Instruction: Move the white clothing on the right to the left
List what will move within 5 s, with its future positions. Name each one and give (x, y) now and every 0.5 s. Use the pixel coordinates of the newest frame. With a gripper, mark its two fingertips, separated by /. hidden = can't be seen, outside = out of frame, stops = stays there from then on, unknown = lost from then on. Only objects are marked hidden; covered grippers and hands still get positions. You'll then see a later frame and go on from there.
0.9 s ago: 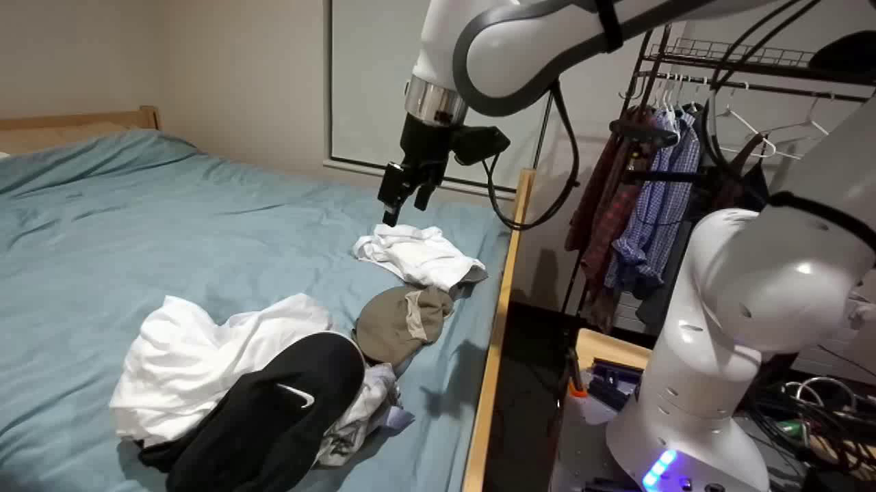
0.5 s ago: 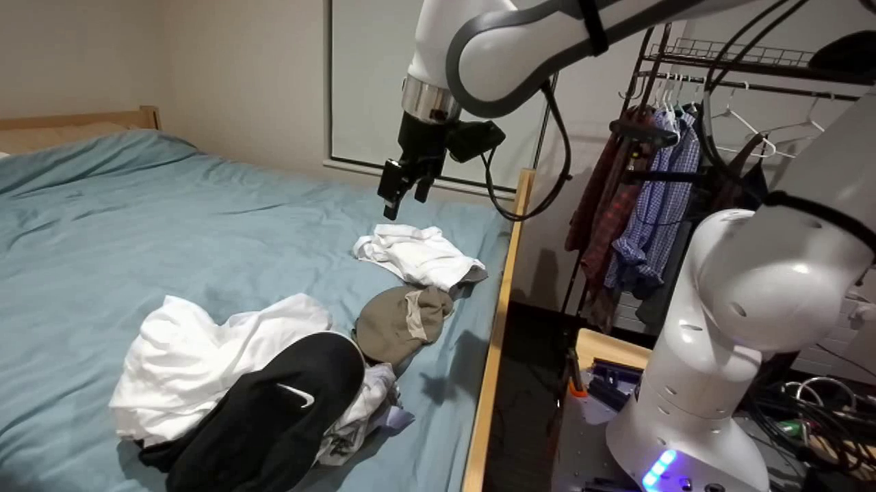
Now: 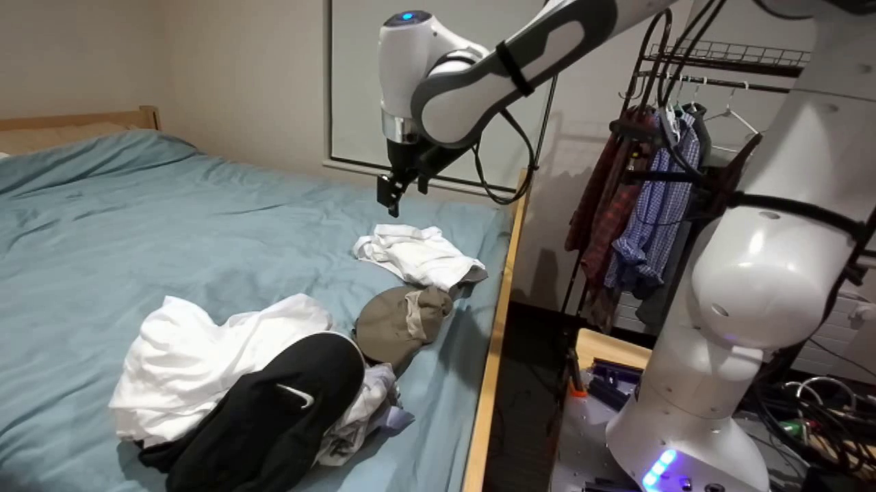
white garment: (419, 256) (419, 256) (419, 256) (419, 256) (419, 256) (419, 256) (419, 256) (419, 257) (415, 255) (399, 254) (376, 260)
gripper: (422, 193)/(395, 214) (403, 230)/(379, 252) (397, 238)/(372, 258) (403, 246)/(377, 265) (410, 255)/(385, 274) (421, 254)/(397, 272) (432, 251)/(408, 268) (425, 265)/(409, 277) (416, 270)/(410, 275) (400, 268)/(396, 272) (363, 268)/(359, 273)

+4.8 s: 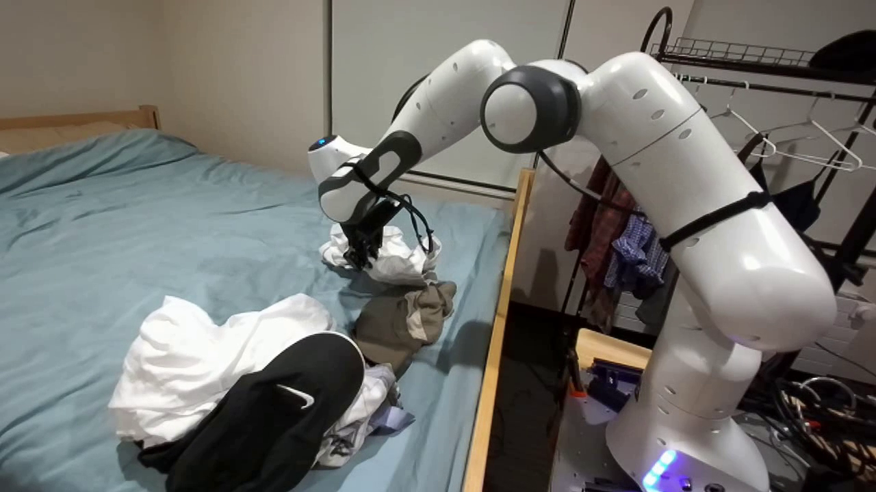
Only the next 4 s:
white garment: (382, 254) (367, 270) (352, 285) (342, 297) (343, 303) stops
gripper: (378, 264)/(374, 268) (344, 276)/(341, 281) (344, 291)/(343, 296) (362, 289)/(358, 301) (376, 268)/(371, 277) (409, 237)/(402, 233) (410, 220)/(405, 208) (405, 220)/(400, 210) (381, 217)/(369, 217)

